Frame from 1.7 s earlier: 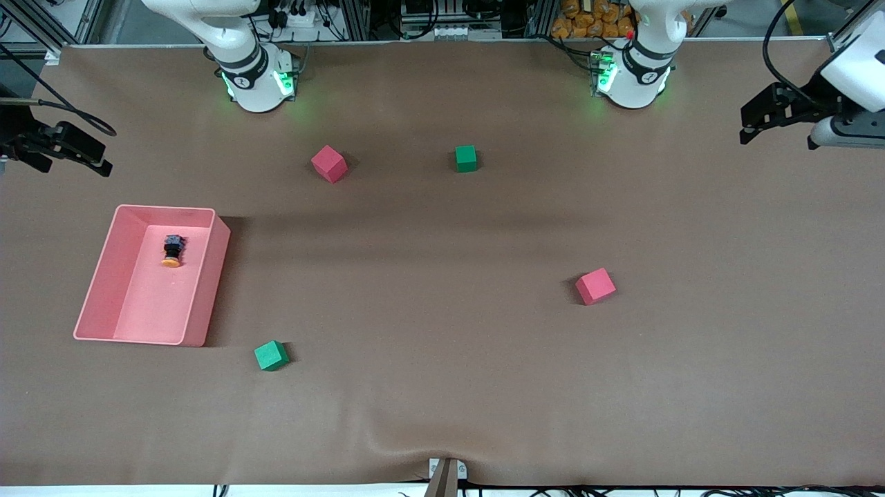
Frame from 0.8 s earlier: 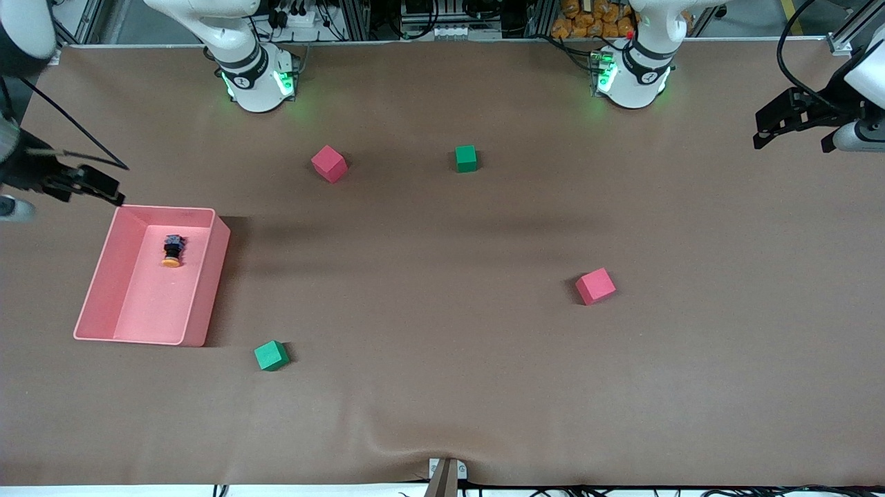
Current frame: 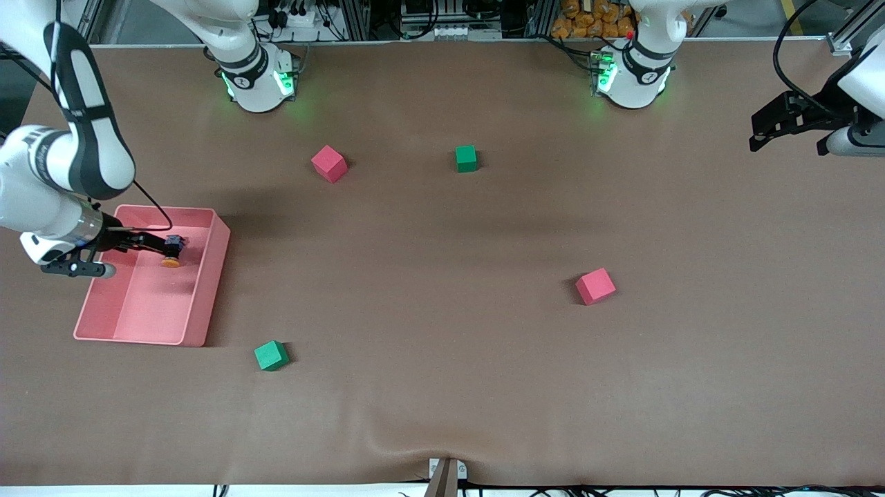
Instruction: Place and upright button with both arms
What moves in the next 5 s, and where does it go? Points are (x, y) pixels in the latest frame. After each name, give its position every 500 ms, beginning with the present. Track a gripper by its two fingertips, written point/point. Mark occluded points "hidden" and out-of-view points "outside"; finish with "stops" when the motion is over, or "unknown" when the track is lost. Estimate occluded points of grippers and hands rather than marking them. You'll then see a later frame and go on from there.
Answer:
black push button with orange cap: (173, 250) (173, 250) (173, 250) (173, 250) (173, 250) (173, 250) (173, 250) (176, 250) (171, 254) (157, 271) (239, 280)
robot's left gripper: (754, 147)/(817, 150) (755, 147)/(818, 149) (756, 146)/(820, 149) (756, 146)/(820, 149) (761, 146)/(825, 148) (772, 140)/(836, 141) (767, 142)/(830, 143) stops
robot's right gripper: (127, 248)/(163, 250) (139, 250)/(173, 249) (141, 250)/(175, 249) (142, 250)/(177, 248) (155, 246)/(188, 244) (161, 244)/(193, 242) (162, 243)/(194, 241) (176, 240)/(191, 239) (176, 241)/(190, 239) (147, 261)/(163, 258) (209, 285)/(227, 275)

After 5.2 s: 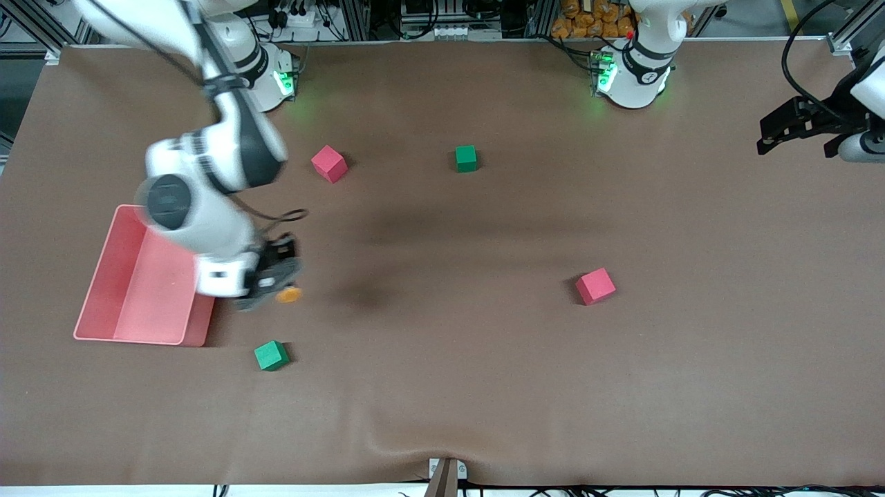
black push button with orange cap: (288, 280) (406, 270) (455, 265) (486, 261) (491, 261) (491, 261) (491, 261) hidden hidden hidden hidden
robot's left gripper: (761, 151)/(824, 153) (747, 175)/(807, 178) (734, 204)/(790, 208) (720, 242)/(772, 245) (694, 265)/(742, 266) (603, 262)/(649, 262) (504, 252)/(545, 257) (479, 252)/(517, 256) (468, 246)/(502, 254) (471, 247)/(501, 253) (479, 250)/(506, 255)
robot's right gripper: (276, 278)/(291, 266) (395, 264)/(410, 254) (470, 248)/(485, 241) (483, 250)/(499, 247) (449, 256)/(487, 253) (334, 275)/(379, 273) (222, 267)/(270, 261) (128, 264)/(177, 258) (55, 193)/(106, 190) (2, 142)/(62, 141) (5, 139)/(65, 140)

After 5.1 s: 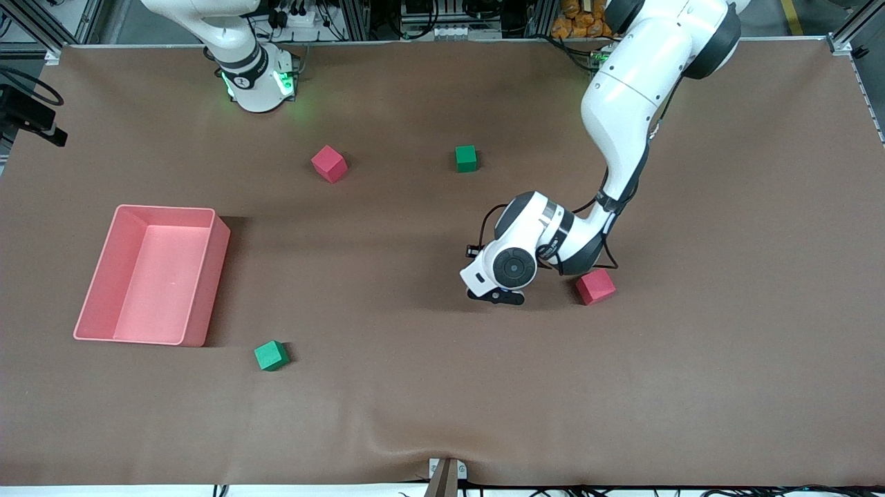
robot's left gripper: (479, 250)/(506, 254) (481, 251)/(503, 253) (478, 247)/(493, 248) (454, 261)/(469, 259) (434, 261)/(450, 257) (415, 249)/(430, 242) (420, 265)/(434, 258) (418, 267)/(432, 262) (413, 267)/(436, 261) (392, 238)/(424, 225) (396, 197)/(433, 178)
robot's right gripper: (4, 140)/(64, 141) (8, 163)/(68, 163) (4, 168)/(61, 168) stops

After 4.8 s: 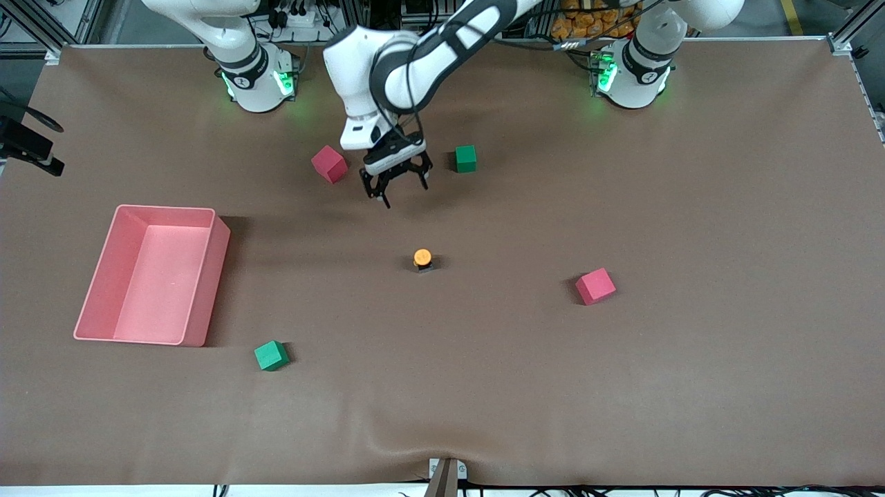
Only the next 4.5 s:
robot's left gripper: (389, 206)/(423, 189) (443, 206)/(486, 187) (542, 218)/(588, 195) (611, 234)/(662, 214) (700, 216)/(761, 211) (755, 192)/(816, 195) (753, 179)/(814, 183) (755, 164)/(817, 168) (759, 156)/(821, 158) unknown

